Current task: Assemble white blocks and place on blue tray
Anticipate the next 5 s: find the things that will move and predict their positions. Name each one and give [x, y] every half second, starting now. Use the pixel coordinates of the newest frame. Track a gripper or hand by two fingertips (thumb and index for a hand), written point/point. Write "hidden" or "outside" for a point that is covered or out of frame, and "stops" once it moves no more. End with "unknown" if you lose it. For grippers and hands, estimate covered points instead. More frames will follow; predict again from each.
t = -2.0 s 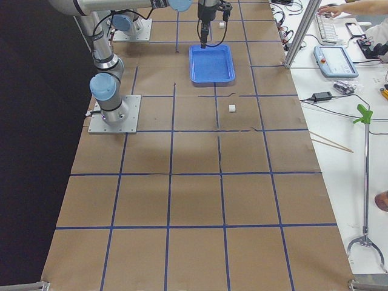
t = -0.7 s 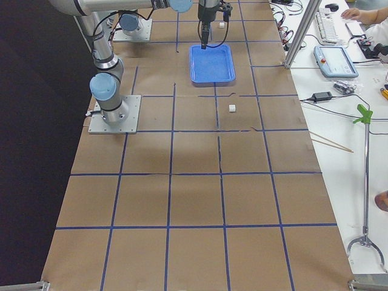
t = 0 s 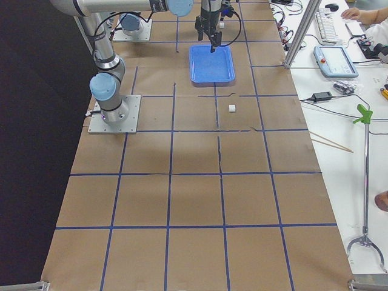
small white block: [222, 25] [222, 25] [222, 25] [223, 25] [226, 27] [221, 42] [214, 54] [210, 61] stops
robot's left gripper: [222, 13]/[222, 20] [222, 20]/[222, 27] [221, 24]/[221, 30] [223, 24]/[222, 27] [227, 27]/[224, 30] [224, 43]/[219, 44] [216, 57]/[210, 57] [212, 62]/[206, 63] [211, 62]/[205, 62] [214, 61]/[204, 62] [215, 44]/[201, 45]
robot's right gripper: [201, 42]/[212, 52] [202, 58]/[221, 63] [214, 72]/[233, 71] [224, 87]/[242, 86] [227, 99]/[243, 99] [224, 105]/[239, 105] [223, 108]/[239, 108] [223, 108]/[239, 108] [223, 109]/[238, 109] [227, 109]/[236, 109] [233, 106]/[239, 106]

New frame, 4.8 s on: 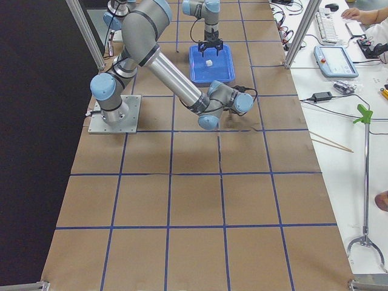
human hand: [346, 18]/[341, 16] [346, 18]/[341, 16] [346, 19]/[341, 17] [347, 21]/[340, 19] [347, 23]/[340, 21] [347, 23]/[340, 21] [347, 23]/[340, 21] [349, 24]/[343, 22] [356, 29]/[350, 28] [355, 28]/[348, 27] [351, 26]/[345, 24]
robot's left gripper: [216, 55]/[203, 56] [212, 30]/[198, 31] [206, 8]/[195, 13] outside/[199, 4] outside/[201, 0] stops
robot's right gripper: [230, 109]/[236, 108] [234, 100]/[240, 100] [226, 85]/[232, 85] [214, 72]/[220, 72] [209, 65]/[215, 65] [207, 67]/[213, 66] stops

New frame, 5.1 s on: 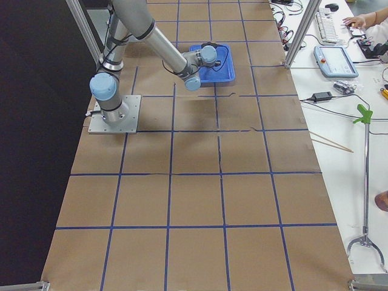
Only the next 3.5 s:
robot's right gripper: [207, 67]/[212, 67] [206, 67]/[211, 67] [206, 67]/[211, 67] [206, 67]/[211, 67] [205, 67]/[212, 67] [206, 65]/[215, 65] [209, 60]/[223, 63] [213, 50]/[225, 59]

